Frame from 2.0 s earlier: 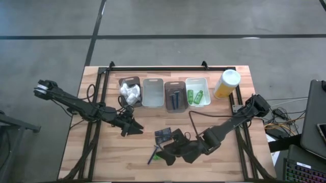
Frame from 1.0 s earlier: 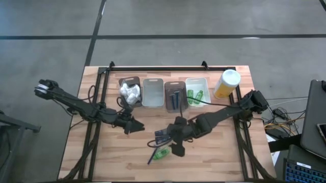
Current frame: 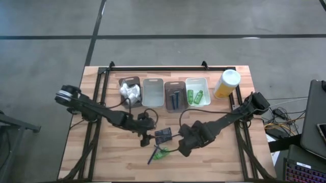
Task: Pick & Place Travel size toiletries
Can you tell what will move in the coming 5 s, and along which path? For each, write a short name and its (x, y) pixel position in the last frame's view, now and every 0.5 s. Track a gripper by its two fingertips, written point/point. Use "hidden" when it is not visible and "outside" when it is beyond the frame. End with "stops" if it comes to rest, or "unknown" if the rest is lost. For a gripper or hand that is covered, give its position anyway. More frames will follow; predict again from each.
dark blue tube: (163, 132) (163, 132) (163, 132) (160, 125) (153, 97) hidden (155, 98) stops
robot's left gripper: (156, 129)/(156, 138) (160, 130)/(160, 139) (160, 129)/(161, 137) (158, 129)/(159, 134) (149, 98)/(153, 100) (151, 94)/(156, 94) (161, 108)/(165, 114) (161, 124)/(161, 133) (168, 132)/(167, 141) (167, 133)/(166, 142) (167, 130)/(167, 133)
robot's right gripper: (182, 144)/(189, 134) (189, 141)/(195, 130) (190, 137)/(195, 126) (190, 137)/(196, 127) (193, 117)/(204, 111) (193, 113)/(204, 108) (194, 116)/(204, 109) (188, 125)/(197, 116) (189, 130)/(198, 121) stops

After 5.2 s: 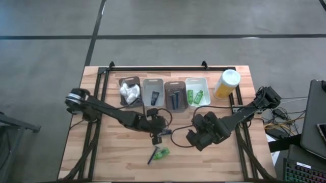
dark blue tube: (164, 133) (164, 133) (165, 133) hidden hidden hidden hidden hidden (160, 93) stops
robot's left gripper: (166, 128)/(166, 128) (169, 126)/(171, 134) (171, 127)/(172, 137) (171, 130)/(172, 134) (162, 106)/(165, 108) (156, 82)/(160, 83) (154, 87)/(161, 89) (155, 119)/(156, 127) (145, 139)/(146, 148) (139, 138)/(140, 147) (134, 128)/(135, 137)
robot's right gripper: (189, 129)/(198, 121) (189, 129)/(198, 121) (189, 129)/(198, 121) (190, 129)/(199, 120) (191, 127)/(200, 119) (191, 126)/(200, 118) (191, 126)/(200, 119) (187, 138)/(191, 127) (176, 151)/(175, 137) (170, 161)/(165, 149) (165, 158)/(162, 146)

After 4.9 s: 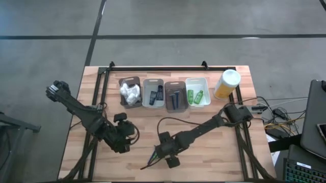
small green bottle: (161, 154) (159, 154) hidden hidden (197, 97) hidden (197, 95) stops
robot's left gripper: (134, 130)/(136, 139) (132, 125)/(133, 134) (133, 121)/(134, 130) (135, 109)/(137, 118) (135, 108)/(137, 116) (137, 120)/(140, 128) (145, 143)/(149, 148) (149, 157)/(154, 162) (147, 158)/(151, 162) (154, 151)/(154, 152) (165, 126)/(166, 127)
robot's right gripper: (166, 158)/(162, 146) (167, 157)/(164, 148) (172, 153)/(172, 148) (194, 122)/(199, 121) (195, 97)/(201, 97) (190, 102)/(200, 99) (198, 115)/(208, 109) (199, 114)/(208, 106) (200, 115)/(208, 106) (198, 120)/(206, 111) (189, 126)/(194, 116)

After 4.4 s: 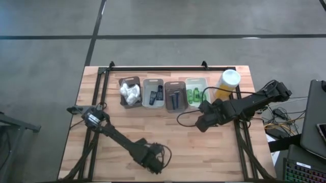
blue disposable razor: hidden hidden hidden (167, 114) (168, 114) (170, 112) (173, 103) (178, 90) (177, 95) (176, 99) (176, 99)
robot's left gripper: (152, 156)/(152, 157) (164, 131)/(164, 132) (160, 114)/(161, 114) (166, 118)/(166, 119) (167, 119)/(167, 119) (168, 119)/(168, 120) (167, 112)/(169, 118) (155, 113)/(160, 118) (152, 117)/(156, 122) (146, 113)/(149, 119) (141, 98)/(143, 105)
robot's right gripper: (200, 119)/(208, 110) (191, 126)/(196, 117) (177, 119)/(180, 108) (167, 119)/(170, 109) (167, 117)/(169, 109) (167, 114)/(168, 110) (170, 108)/(170, 108) (179, 93)/(179, 93) (177, 97)/(180, 96) (178, 95)/(181, 91) (205, 117)/(202, 110)

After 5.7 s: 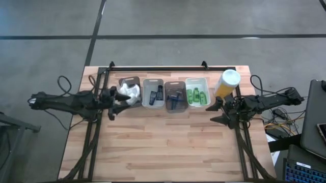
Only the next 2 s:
robot's left gripper: (130, 96)/(130, 104) (123, 95)/(123, 102) (122, 92)/(125, 98) stops
robot's right gripper: (209, 119)/(205, 111) (212, 124)/(205, 113) (208, 123)/(204, 115) (210, 122)/(206, 114) (217, 113)/(213, 107)

